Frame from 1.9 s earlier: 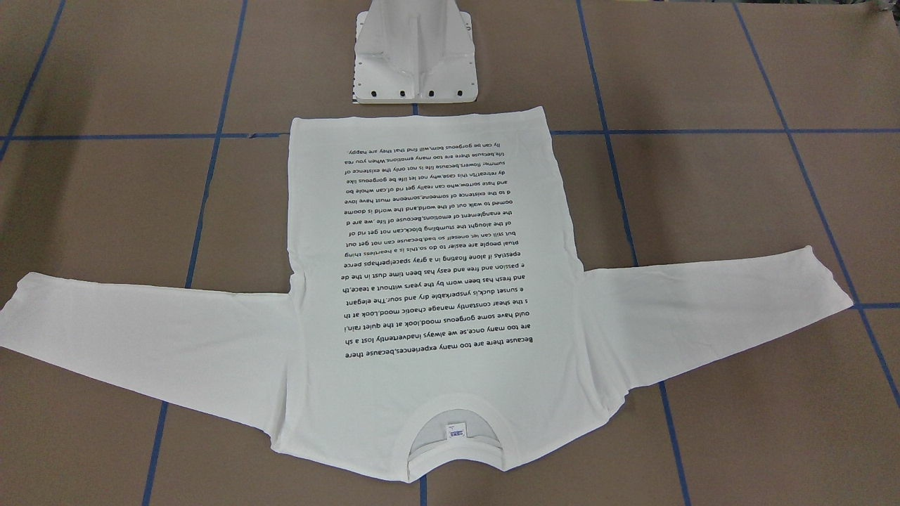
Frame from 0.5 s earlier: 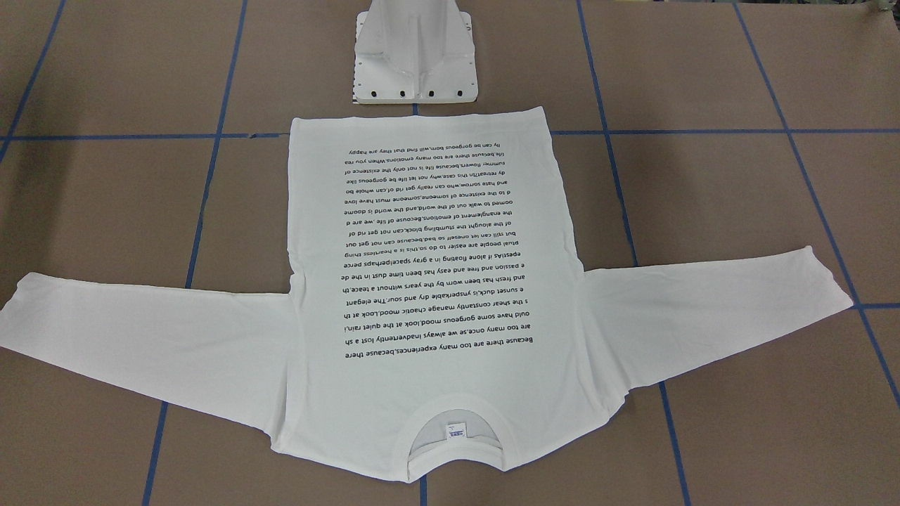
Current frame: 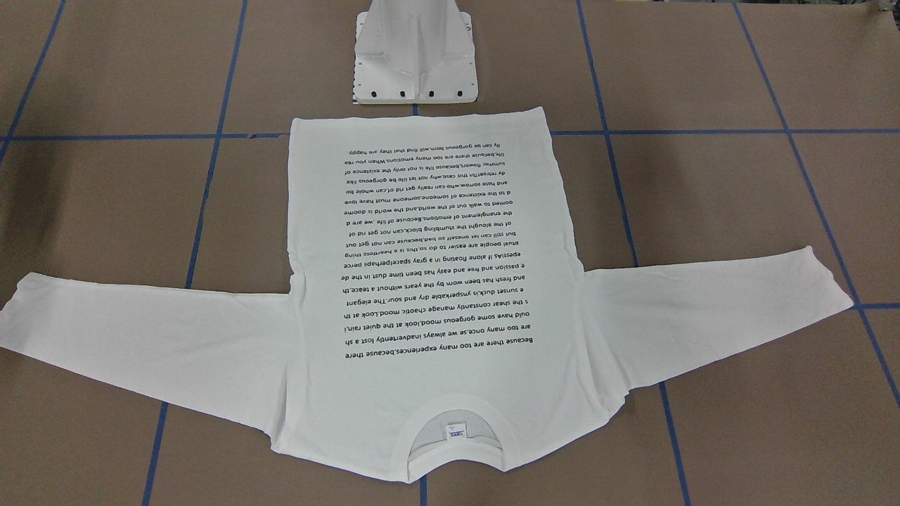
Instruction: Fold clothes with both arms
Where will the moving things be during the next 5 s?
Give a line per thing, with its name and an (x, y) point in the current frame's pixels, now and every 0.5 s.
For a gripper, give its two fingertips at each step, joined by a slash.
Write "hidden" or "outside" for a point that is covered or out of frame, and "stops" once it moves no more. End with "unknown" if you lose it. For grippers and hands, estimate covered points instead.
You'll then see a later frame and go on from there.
white long-sleeved printed shirt: (433, 302) (433, 302) (433, 302) (433, 302) (433, 302) (433, 302) (436, 302) (442, 302) (455, 300) (466, 299) (473, 297)
robot's right gripper: outside (3, 301)/outside (35, 310)/outside (38, 311)/outside (28, 317)/outside (18, 323)/(7, 325) (18, 326)/(16, 326) (76, 321)/(75, 321) (225, 295)/(224, 296) (388, 257)/(387, 257) (509, 224)/(508, 225)

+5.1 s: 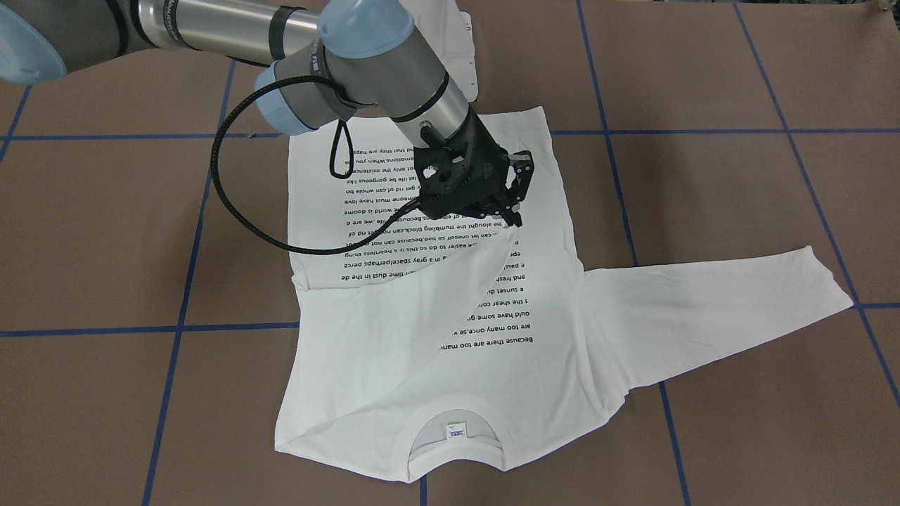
white long-sleeved printed shirt: (474, 297) (474, 297) (474, 297) (474, 297) (474, 297) (474, 297) (474, 297) (474, 297) (469, 297) (462, 297) (454, 297)
robot's left gripper: outside outside outside outside (892, 246)/(848, 247) (850, 262)/(810, 269) (842, 272)/(806, 279) (828, 278)/(813, 281) (816, 282)/(815, 282) (786, 280)/(785, 280) (638, 278)/(637, 278)
robot's right gripper: (516, 224)/(515, 225) (531, 260)/(530, 260) (565, 259)/(533, 268) (555, 255)/(497, 266) (461, 249)/(401, 255) (335, 240)/(272, 248) (293, 236)/(229, 246) (292, 235)/(228, 245) (285, 238)/(220, 248) (257, 240)/(191, 250) (197, 240)/(131, 248)

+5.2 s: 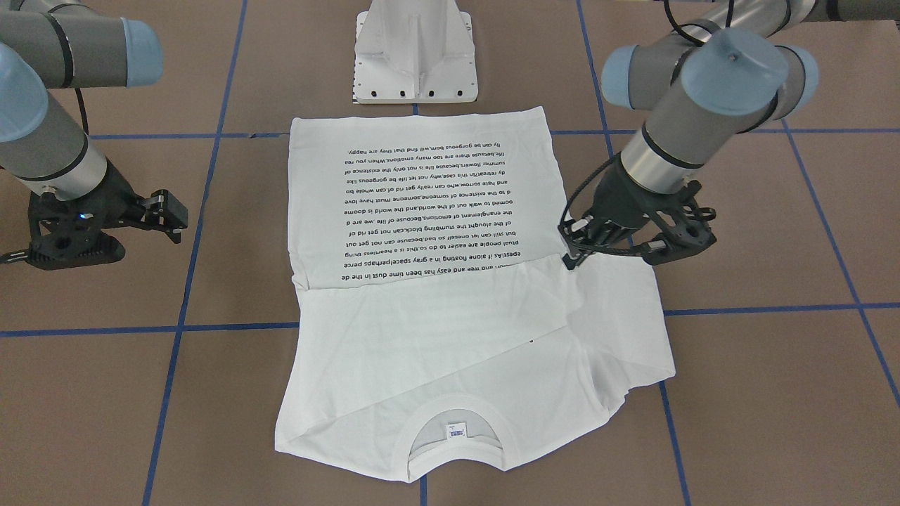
robot's left gripper: (571, 265)/(570, 265) (448, 212)/(447, 212) (401, 201)/(400, 202) (368, 227)/(367, 227) (346, 238)/(341, 239) (359, 246)/(319, 252) (417, 228)/(368, 231) (505, 186)/(457, 182) (568, 156)/(521, 150) (575, 150)/(528, 144) (574, 150)/(528, 144)
robot's right gripper: (178, 238)/(113, 246) (165, 237)/(100, 244) (165, 237)/(100, 244) (164, 238)/(100, 244) (167, 238)/(103, 244) (181, 232)/(119, 239) (232, 222)/(178, 227) (284, 173)/(237, 175) (326, 133)/(283, 135) (323, 127)/(281, 127) (321, 128)/(283, 127)

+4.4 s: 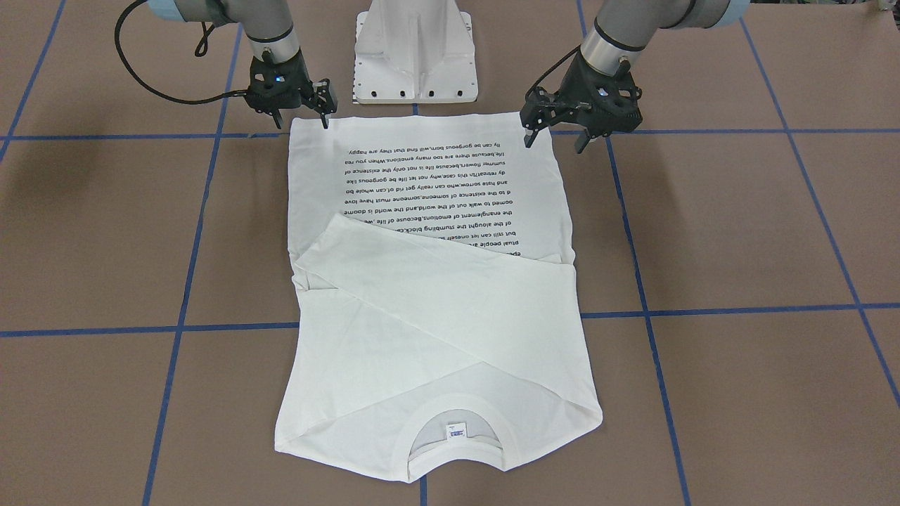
robot's left gripper: (574, 151)/(528, 145) (575, 150)/(529, 144) (574, 150)/(527, 144) (572, 147)/(526, 140) (572, 146)/(525, 139) (570, 146)/(524, 139) (570, 146)/(524, 139) (570, 146)/(523, 139) (577, 146)/(532, 142) (567, 124)/(526, 129) (553, 108)/(516, 116)
robot's right gripper: (326, 127)/(283, 127) (321, 127)/(282, 127) (318, 127)/(284, 127) (318, 125)/(286, 124) (316, 126)/(284, 125) (315, 129)/(282, 127) (308, 131)/(288, 130) (298, 130)/(297, 130) (300, 129)/(299, 129) (307, 123)/(305, 123) (308, 123)/(306, 123)

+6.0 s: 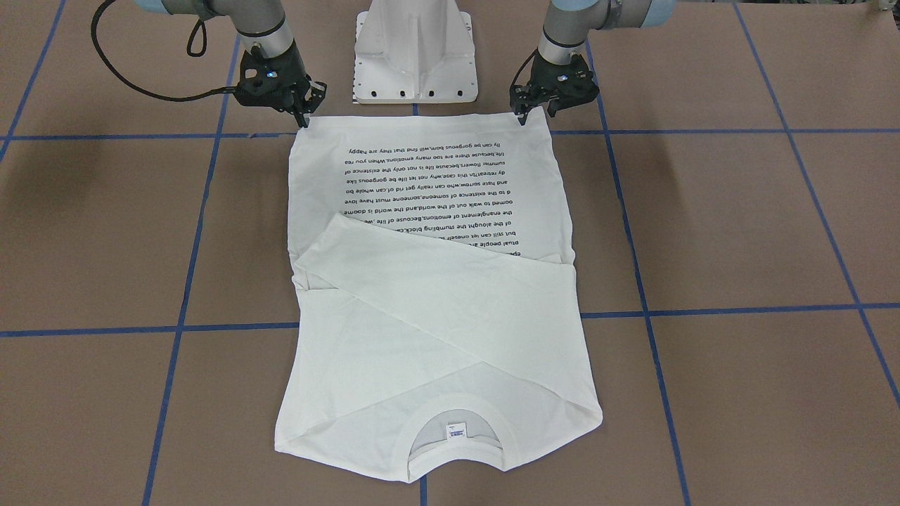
white long-sleeved printed shirt: (435, 295) (435, 287) (436, 279) (437, 271) (426, 245) (415, 219) (410, 224) (412, 257) (415, 279) (419, 282) (423, 286)
robot's left gripper: (550, 114)/(520, 122) (542, 118)/(528, 122) (531, 110)/(529, 110) (531, 71)/(530, 71) (529, 27)/(528, 27) (526, 23)/(525, 23) (563, 97)/(561, 97) (575, 197)/(574, 197) (572, 269)/(571, 270) (583, 313)/(581, 313) (585, 322)/(584, 322)
robot's right gripper: (306, 125)/(305, 125) (305, 126)/(304, 126) (304, 127)/(303, 127) (286, 100)/(284, 100) (253, 29)/(252, 29) (257, 46)/(256, 46) (245, 129)/(244, 129) (249, 258)/(247, 258) (251, 320)/(250, 319) (260, 333)/(259, 333) (261, 335)/(259, 334)

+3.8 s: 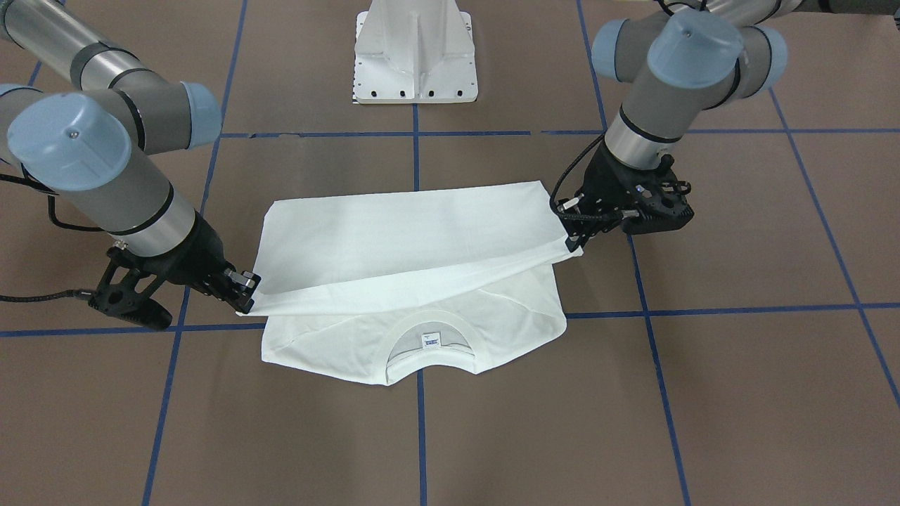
white long-sleeved printed shirt: (413, 278) (418, 281) (422, 284) (425, 287) (425, 287) (425, 287) (425, 287) (425, 287) (418, 284) (388, 262) (343, 226)
robot's left gripper: (573, 247)/(571, 247) (577, 302)/(576, 303) (588, 321)/(586, 321) (580, 323)/(579, 323) (600, 323)/(573, 328) (617, 298)/(570, 303) (616, 288)/(569, 292) (617, 286)/(569, 291) (616, 286)/(569, 291) (611, 283)/(563, 287) (606, 277)/(557, 280)
robot's right gripper: (249, 306)/(247, 306) (259, 332)/(258, 331) (260, 334)/(258, 334) (268, 335)/(265, 334) (288, 318)/(251, 310) (300, 240)/(255, 233) (313, 217)/(271, 210) (308, 218)/(272, 212) (290, 217)/(284, 216) (248, 188)/(247, 188) (232, 135)/(231, 135)

